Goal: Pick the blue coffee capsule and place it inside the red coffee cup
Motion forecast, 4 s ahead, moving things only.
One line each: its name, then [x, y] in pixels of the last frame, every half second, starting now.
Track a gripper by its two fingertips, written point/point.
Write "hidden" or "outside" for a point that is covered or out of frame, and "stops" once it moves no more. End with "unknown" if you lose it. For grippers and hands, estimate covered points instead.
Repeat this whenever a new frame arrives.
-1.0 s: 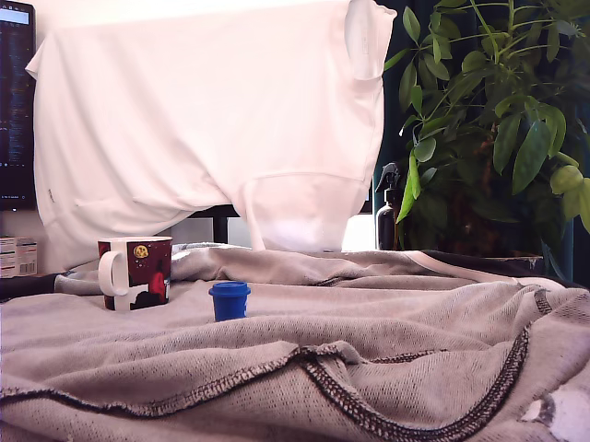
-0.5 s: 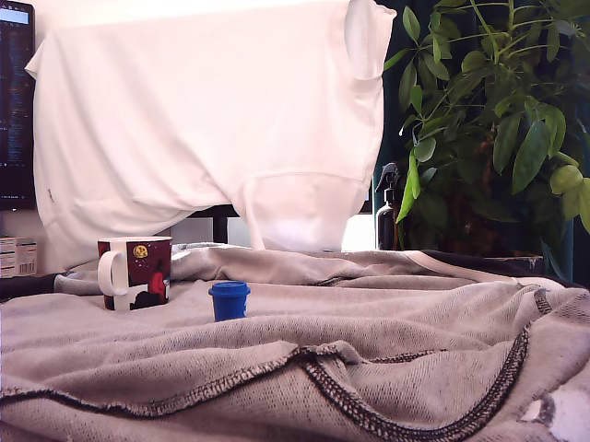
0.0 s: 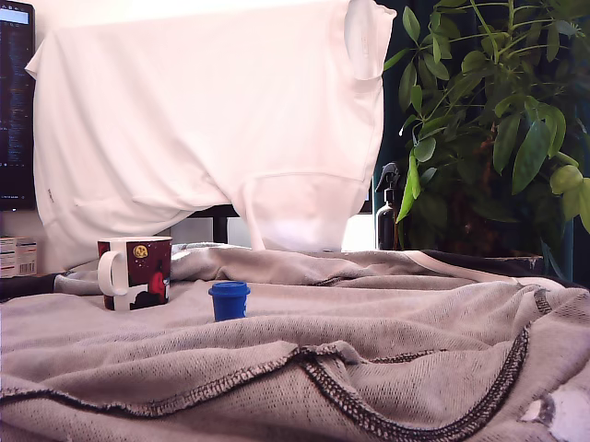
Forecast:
blue coffee capsule: [230, 302] [230, 302] [230, 302] [230, 302] [230, 302] [230, 302] [204, 275] [171, 240] [139, 206]
gripper: outside [29, 147]/[49, 131] [79, 230]/[123, 219] [192, 254]/[230, 247] [231, 301]/[269, 299] [243, 315]/[270, 312] [254, 282]/[270, 280] [181, 176]/[196, 173] [148, 200]/[165, 197]

